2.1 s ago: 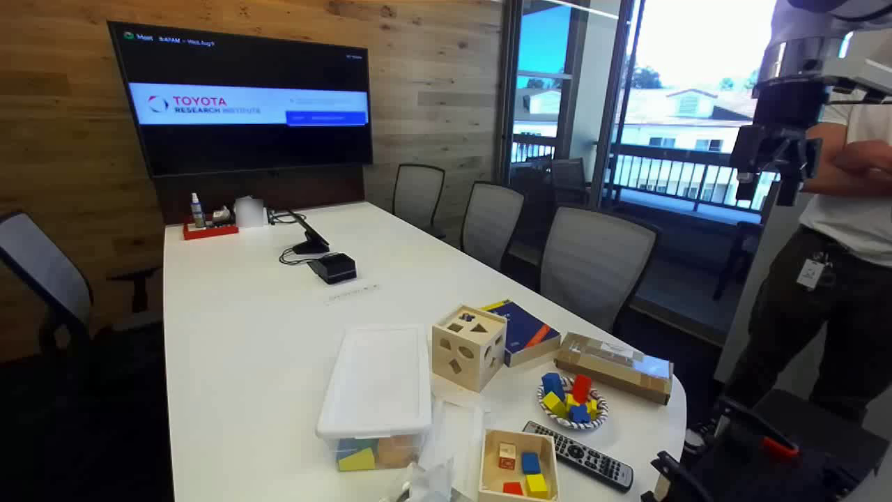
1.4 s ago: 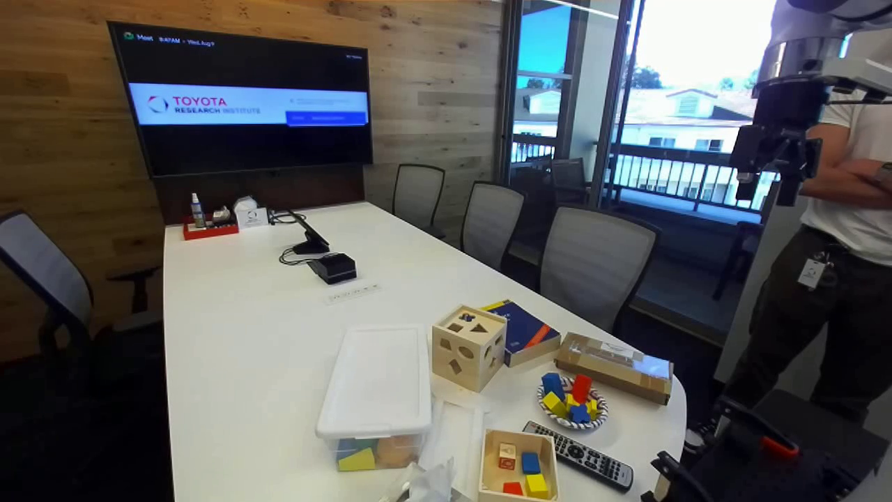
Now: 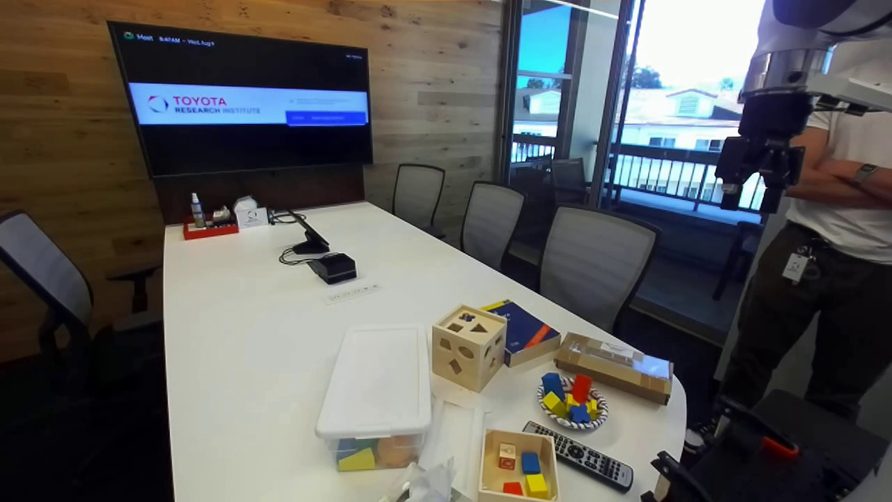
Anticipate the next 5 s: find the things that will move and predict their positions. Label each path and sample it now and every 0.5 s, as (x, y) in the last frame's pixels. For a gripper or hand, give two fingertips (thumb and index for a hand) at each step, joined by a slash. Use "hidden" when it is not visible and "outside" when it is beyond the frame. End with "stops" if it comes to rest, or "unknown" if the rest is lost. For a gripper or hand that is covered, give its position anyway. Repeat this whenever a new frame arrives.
person's hand: outside outside outside outside (612, 60)/(574, 92) (659, 75)/(632, 101) (739, 101)/(729, 115) (818, 127)/(826, 129) (863, 135)/(878, 133) (874, 135)/(889, 132) (874, 135)/(889, 132)

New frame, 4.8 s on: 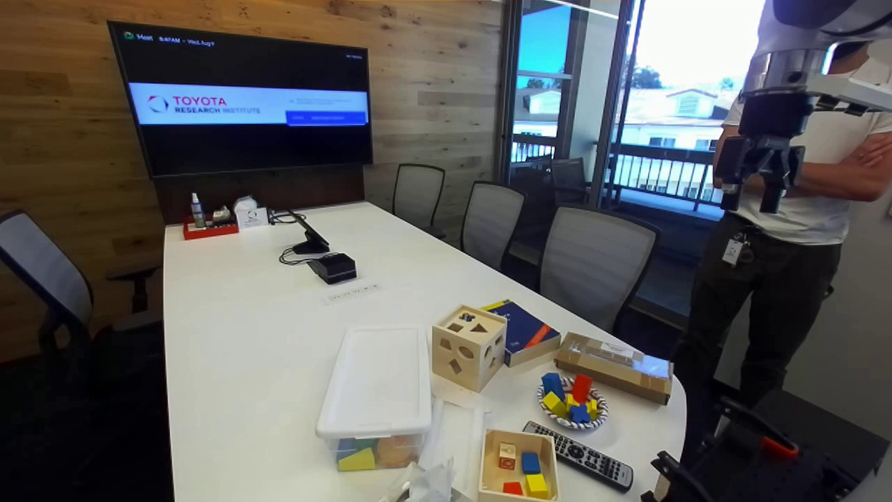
gripper: (763, 212)/(728, 210) (753, 209)/(718, 206) (693, 200)/(658, 193) (628, 188)/(591, 182) (610, 185)/(574, 180) (596, 184)/(560, 179) (638, 185)/(601, 179) (716, 180)/(676, 172) (687, 176)/(647, 170) (640, 185)/(599, 183) (638, 189)/(598, 188)

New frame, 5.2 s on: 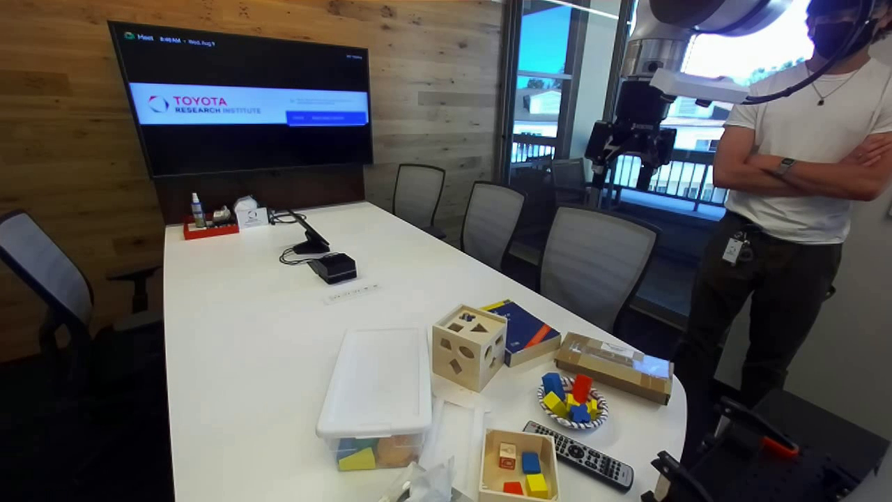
person's hand: (874, 135)/(889, 134) (874, 136)/(889, 134) (874, 137)/(889, 135) (874, 137)/(889, 135) (874, 137)/(889, 135) (873, 137)/(889, 135) (867, 138)/(883, 137) (847, 141)/(863, 139) (807, 140)/(823, 139) (819, 137)/(835, 135) (842, 136)/(859, 134)
gripper: (638, 189)/(598, 188) (638, 189)/(598, 188) (638, 189)/(598, 188) (638, 189)/(598, 188) (636, 203)/(594, 204) (636, 203)/(595, 204) (637, 203)/(595, 204) (636, 203)/(594, 204) (632, 214)/(591, 222) stops

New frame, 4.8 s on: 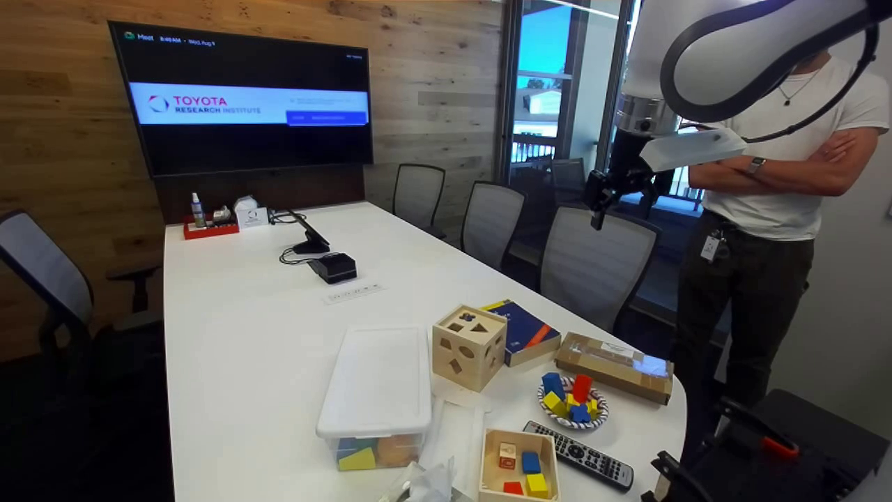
person's hand: (833, 135)/(849, 134) (855, 137)/(873, 134) (864, 137)/(882, 134) stops
gripper: (637, 217)/(596, 226) (637, 217)/(596, 226) (637, 217)/(596, 226) (637, 217)/(596, 226) (637, 217)/(596, 226) (637, 216)/(595, 226) (628, 207)/(585, 211) (628, 207)/(585, 210) (630, 208)/(587, 212) (626, 197)/(584, 201) (621, 182)/(579, 187)

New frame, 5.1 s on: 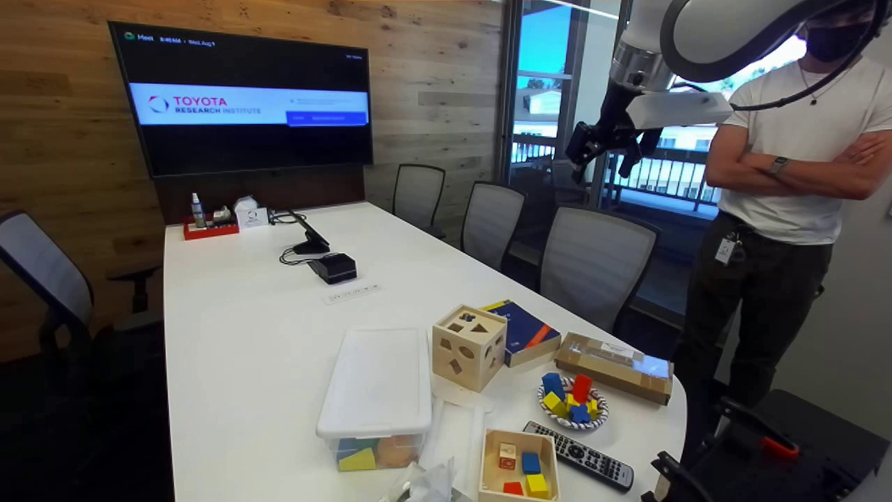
gripper: (619, 175)/(576, 180) (620, 189)/(579, 198) (623, 216)/(583, 229) (627, 235)/(587, 251) (637, 251)/(598, 270) (660, 265)/(622, 287) (675, 287)/(638, 311) (666, 306)/(630, 330) (647, 311)/(613, 336) (628, 296)/(600, 322) (623, 310)/(594, 336)

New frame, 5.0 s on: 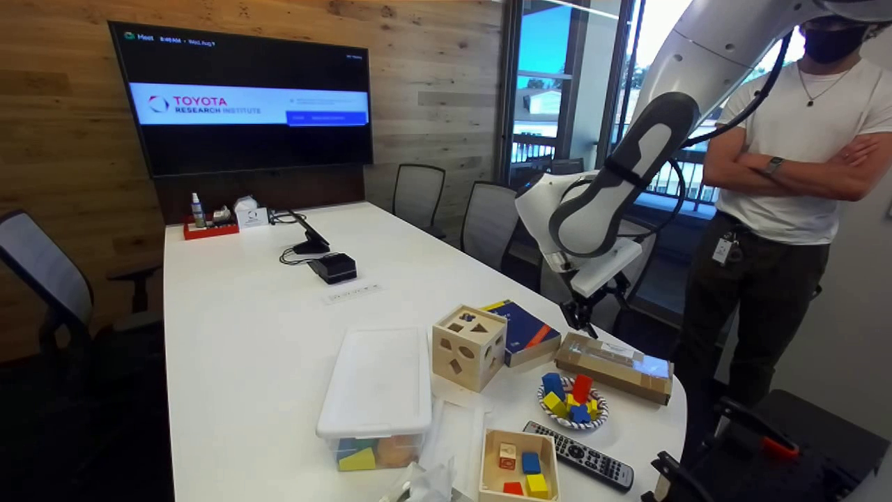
gripper: (623, 310)/(594, 336) (636, 329)/(604, 347) (649, 354)/(613, 372) (639, 348)/(604, 367) (644, 341)/(612, 366) (612, 328)/(581, 350) (598, 316)/(568, 337) (604, 335)/(573, 355) (610, 350)/(577, 368) (624, 349)/(591, 369) (611, 337)/(579, 356)

